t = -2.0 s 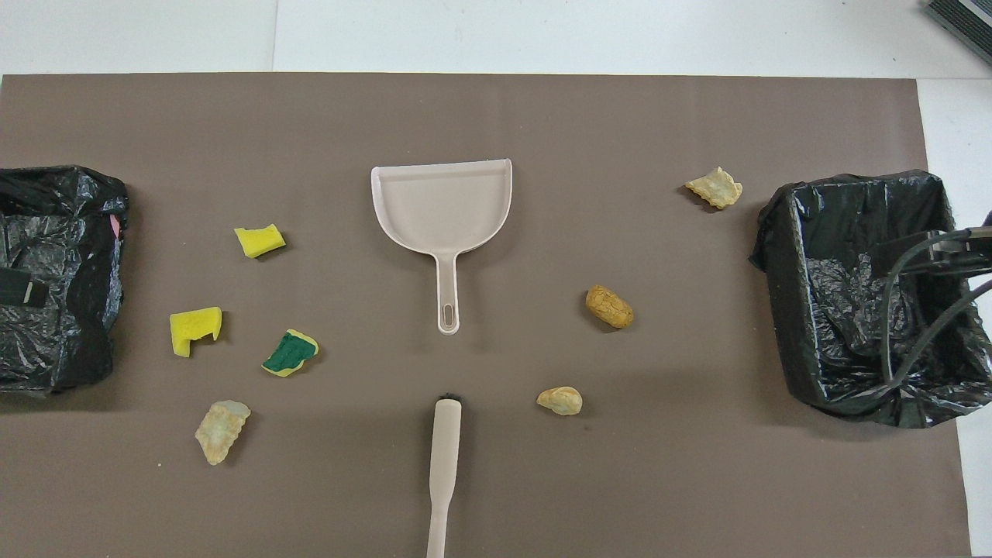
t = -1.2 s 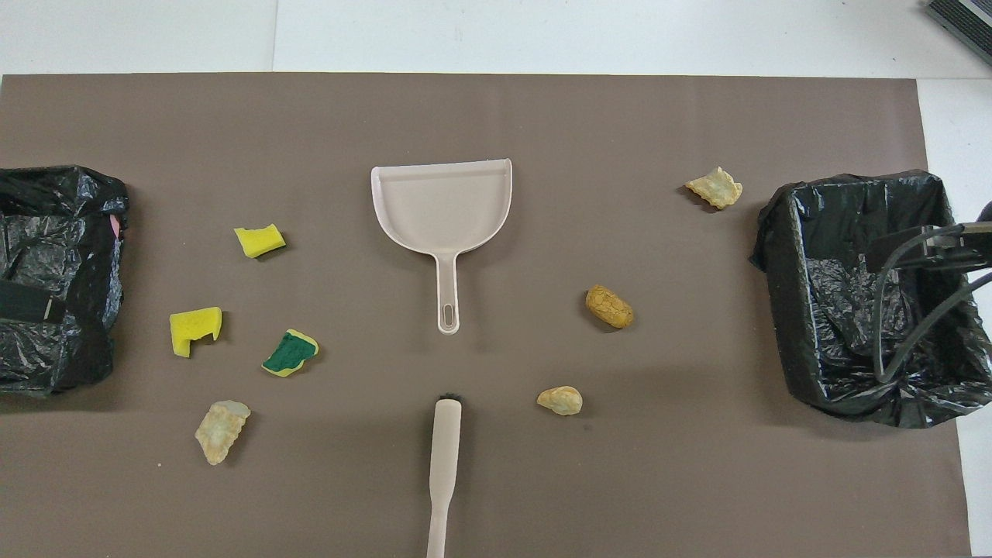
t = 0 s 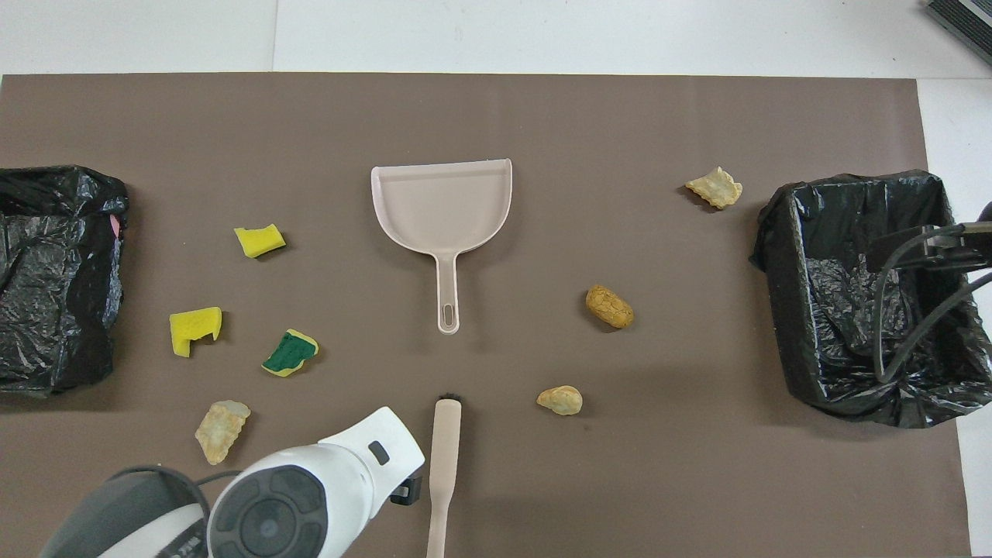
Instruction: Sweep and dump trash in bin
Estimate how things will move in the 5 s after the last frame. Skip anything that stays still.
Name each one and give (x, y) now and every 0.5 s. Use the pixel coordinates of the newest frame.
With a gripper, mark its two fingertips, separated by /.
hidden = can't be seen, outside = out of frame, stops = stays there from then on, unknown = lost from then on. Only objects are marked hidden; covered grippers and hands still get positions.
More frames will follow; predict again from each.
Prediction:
beige hand brush: (443, 484) (443, 484) (443, 484) (439, 482) (412, 468) (330, 440) (243, 439) (232, 455) (231, 446) (241, 399) (217, 380)
large pale food scrap: (222, 431) (222, 431) (222, 431) (222, 431) (222, 431) (222, 431) (223, 428) (228, 420) (231, 415) hidden (239, 339)
robot's left gripper: (399, 478)/(330, 469) (463, 546)/(401, 538) (476, 556)/(422, 551) (443, 550)/(426, 549) (431, 547)/(414, 547) (354, 498)/(336, 503) (241, 492)/(223, 504) (235, 526)/(220, 541) (284, 469)/(272, 485) (303, 409)/(292, 423) (271, 407)/(255, 419)
robot's right gripper: (962, 262)/(877, 261) (962, 262)/(877, 261) (948, 266)/(865, 266) (916, 246)/(833, 250) (881, 252)/(805, 255) (750, 250)/(686, 257) (623, 231)/(561, 240) (527, 254)/(467, 263) (474, 270)/(417, 280) (471, 276)/(426, 285) (467, 280)/(448, 283)

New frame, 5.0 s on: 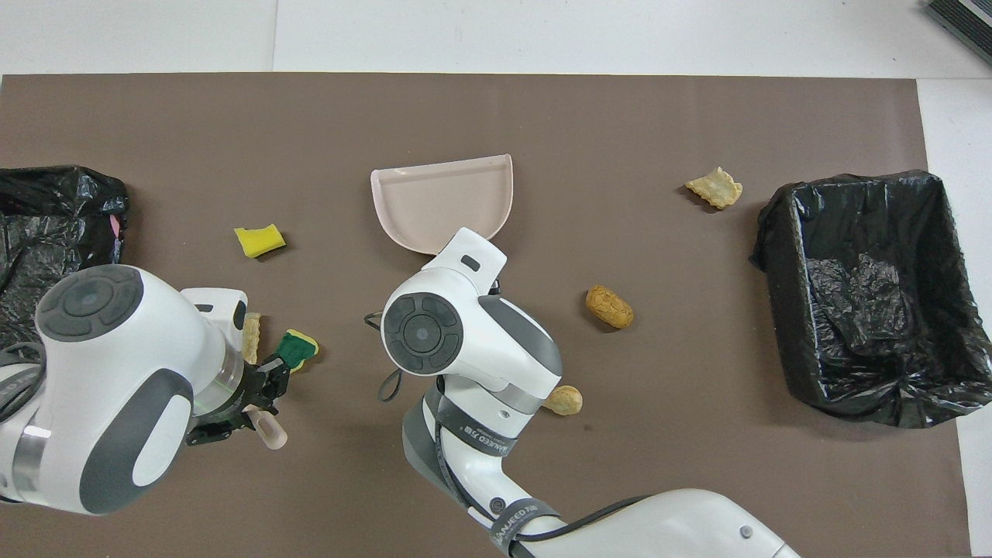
beige dustpan: (446, 223) (496, 217) (525, 249) (511, 267) (493, 285) (475, 289) (455, 290) (451, 290) (451, 288) (454, 286) (465, 275)
beige hand brush: (217, 380) (188, 348) (149, 360) (217, 362) (291, 363) (316, 360) (313, 394) (343, 393) (371, 342) (423, 339) (391, 347)
L-shaped yellow sponge piece: hidden (195, 322) (195, 322) (253, 320) (315, 318) (349, 312) (352, 312) (353, 307) (372, 262) (415, 245) (417, 237)
green and yellow sponge piece: (290, 353) (290, 353) (290, 353) (317, 361) (345, 369) (363, 373) (367, 374) (373, 369) (405, 338) (437, 321) (431, 314)
large pale food scrap: (239, 339) (239, 339) (239, 339) (285, 340) (334, 341) (363, 338) (365, 337) (367, 332) (394, 286) (443, 277) (447, 264)
robot's left gripper: (271, 407)/(255, 419) (227, 401)/(209, 409) (166, 415)/(146, 421) (210, 422)/(191, 427) (315, 415)/(298, 420) (347, 409)/(331, 414) (337, 440)/(320, 448) (380, 440)/(365, 449) (405, 389)/(390, 397) (453, 391)/(437, 396) (420, 420)/(402, 425)
robot's right gripper: (467, 280)/(448, 283) (535, 264)/(516, 273) (590, 260)/(579, 278) (597, 245)/(598, 265) (568, 256)/(572, 275) (546, 262)/(549, 282) (523, 269)/(525, 288) (523, 268)/(525, 287) (526, 269)/(528, 288) (531, 269)/(532, 288) (538, 263)/(539, 282)

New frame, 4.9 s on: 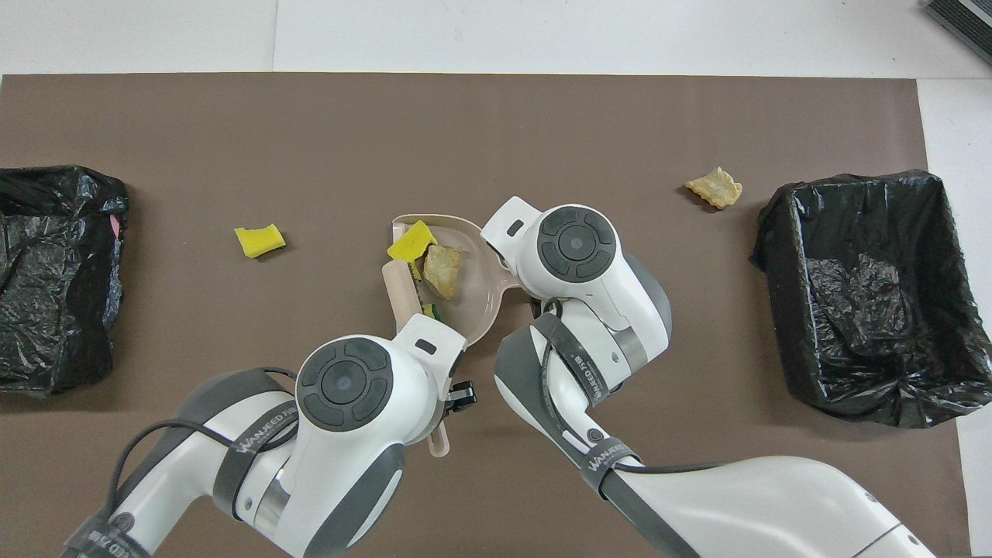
beige dustpan: (460, 279) (475, 265) (484, 284) (491, 285) (493, 283) (488, 280) (481, 279) (470, 279) (473, 266) (503, 249) (583, 235)
beige hand brush: (417, 352) (330, 337) (212, 299) (180, 279) (237, 281) (324, 310) (392, 335) (404, 359) (377, 389) (368, 425) (397, 460)
small yellow sponge piece: (260, 240) (260, 240) (260, 240) (260, 240) (294, 254) (368, 283) (457, 321) (456, 318) (462, 306) (494, 292) (577, 281)
L-shaped yellow sponge piece: (411, 242) (430, 225) (431, 244) (437, 246) (439, 244) (434, 241) (432, 240) (431, 239) (440, 223) (473, 204) (550, 190)
green and yellow sponge piece: (428, 321) (437, 297) (440, 315) (445, 317) (446, 315) (442, 312) (474, 320) (472, 313) (479, 298) (513, 284) (599, 273)
large pale food scrap: (442, 270) (460, 250) (460, 269) (465, 269) (467, 268) (462, 266) (460, 265) (459, 264) (468, 249) (502, 232) (583, 219)
robot's left gripper: (443, 407)/(426, 412) (353, 397)/(335, 401) (207, 362)/(188, 361) (165, 335)/(147, 333) (224, 334)/(208, 329) (319, 369)/(303, 365) (400, 390)/(384, 388) (427, 413)/(411, 412) (378, 440)/(360, 440) (372, 475)/(354, 476) (413, 555)/(394, 555)
robot's right gripper: (536, 266)/(537, 285) (555, 250)/(556, 269) (553, 270)/(554, 290) (561, 269)/(561, 290) (560, 269)/(561, 289) (557, 266)/(557, 287) (549, 264)/(550, 284) (541, 263)/(541, 282) (548, 255)/(547, 274) (583, 243)/(582, 263) (679, 230)/(676, 253)

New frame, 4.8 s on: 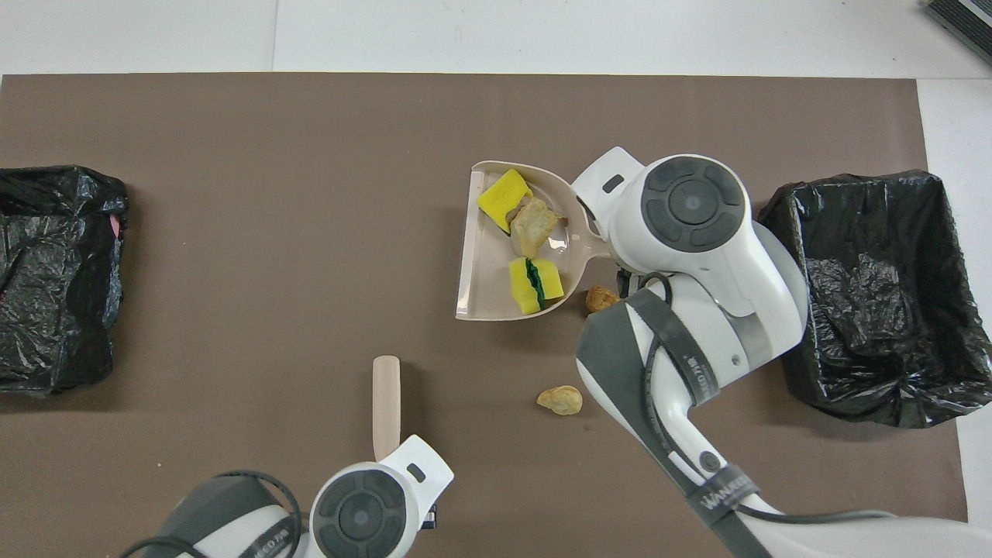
beige dustpan: (533, 242) (645, 227) (763, 224) (885, 251) (977, 292) (990, 303) (990, 308) (990, 304) (941, 258) (852, 205) (739, 177)
beige hand brush: (387, 446) (409, 478) (422, 497) (424, 495) stops
small yellow sponge piece: (525, 287) (641, 274) (761, 273) (888, 299) (981, 335) (932, 336) (856, 330) (854, 332) (854, 332) (854, 332) hidden
L-shaped yellow sponge piece: (502, 197) (610, 181) (720, 176) (837, 202) (927, 243) (918, 261) (893, 276) (894, 276) hidden (894, 276) hidden
green and yellow sponge piece: (546, 279) (666, 266) (793, 264) (918, 288) hidden hidden (888, 312) (887, 319) (887, 319) (887, 319) hidden
large pale food scrap: (533, 226) (644, 210) (759, 206) (879, 232) (970, 269) (921, 275) (844, 273) (836, 276) (835, 276) (835, 276) hidden
robot's left gripper: (396, 516)/(378, 517) outside outside outside (465, 479)/(404, 483) (398, 337)/(332, 340) (219, 268)/(137, 268) (118, 263)/(25, 259) (115, 272)/(21, 268) (108, 282)/(14, 277) (108, 282)/(13, 276)
robot's right gripper: (631, 236)/(629, 258) (755, 213)/(753, 237) (883, 212)/(884, 236) outside outside outside outside outside outside (983, 232)/(971, 256) (814, 250)/(794, 265)

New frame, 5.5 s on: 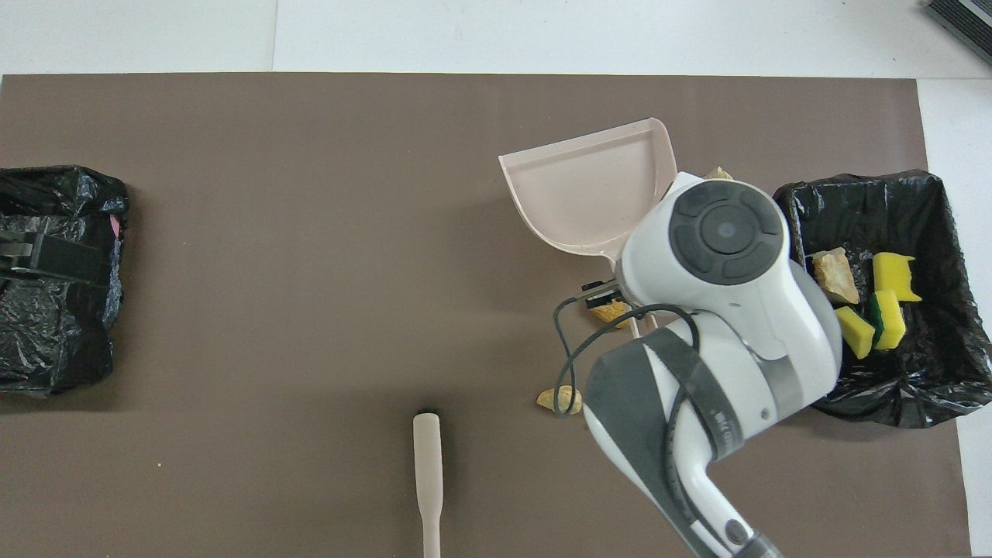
beige dustpan: (598, 197) (473, 236) (439, 253) (439, 253) (439, 253) (439, 253) (439, 253) (439, 253) (439, 253) (434, 251) (420, 247)
robot's left gripper: (98, 273)/(3, 268) (100, 266)/(4, 258) (103, 266)/(6, 259) (103, 270)/(7, 262) (164, 270)/(73, 258) (340, 268)/(264, 265) (438, 284)/(377, 284) (446, 289)/(394, 290) (455, 299)/(408, 299) (440, 302)/(421, 302) (400, 305)/(381, 298)
robot's right gripper: (639, 285)/(617, 292) (493, 317)/(473, 319) (452, 311)/(428, 311) (481, 281)/(420, 278) (494, 325)/(430, 315) (478, 482)/(414, 468) outside outside outside (463, 556)/(423, 555) (446, 554)/(430, 554)

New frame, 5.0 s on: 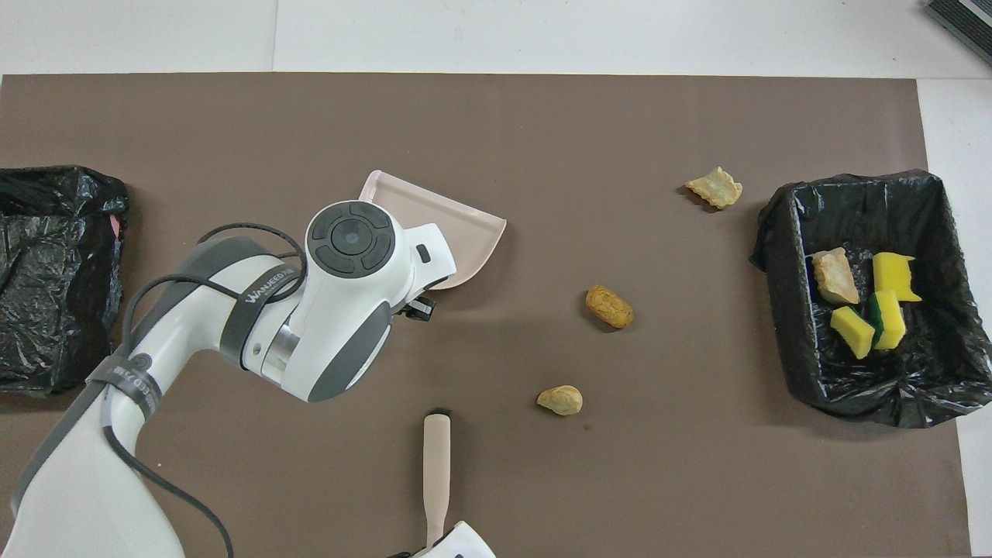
beige dustpan: (420, 246) (407, 257) (393, 296) (390, 343) (396, 371) (400, 383) (400, 391) stops
beige hand brush: (436, 496) (457, 488) (511, 409) (606, 335) (707, 279) (763, 223) (764, 202) (736, 219) (693, 241) (650, 258) (614, 264)
crimped tan food scrap: (715, 189) (715, 189) (715, 189) (715, 189) (715, 189) (715, 189) hidden hidden hidden (620, 244) (569, 267)
robot's left gripper: (400, 305)/(381, 298) (353, 298)/(339, 282) (332, 321)/(325, 301) (323, 361)/(320, 341) (324, 396)/(320, 376) (329, 420)/(324, 400) (329, 428)/(323, 409) stops
robot's right gripper: (446, 554)/(430, 554) (467, 546)/(450, 545) (503, 466)/(486, 461) (606, 383)/(589, 379) (726, 322)/(708, 323) (790, 256)/(772, 260) (782, 237)/(765, 242) (765, 248)/(749, 255) (713, 275)/(698, 281) (667, 303)/(652, 308) (632, 315)/(617, 319)

